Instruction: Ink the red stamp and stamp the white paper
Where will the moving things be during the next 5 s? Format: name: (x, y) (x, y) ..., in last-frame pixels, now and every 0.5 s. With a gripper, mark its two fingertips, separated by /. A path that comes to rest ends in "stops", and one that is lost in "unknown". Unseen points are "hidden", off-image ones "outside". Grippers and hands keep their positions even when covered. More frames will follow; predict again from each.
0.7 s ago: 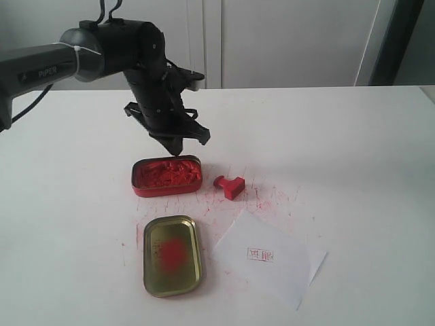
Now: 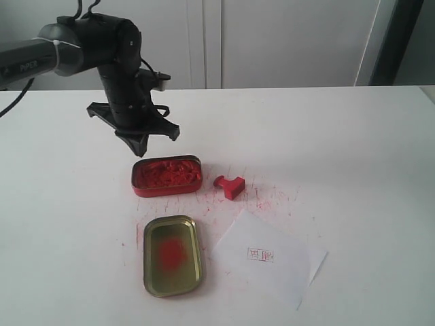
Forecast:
robot's left gripper: (142, 152)/(144, 153) (103, 154)/(105, 154) (94, 144)/(96, 144) (59, 177)/(62, 177) (20, 198)/(23, 198) outside/(2, 212) outside outside outside outside outside

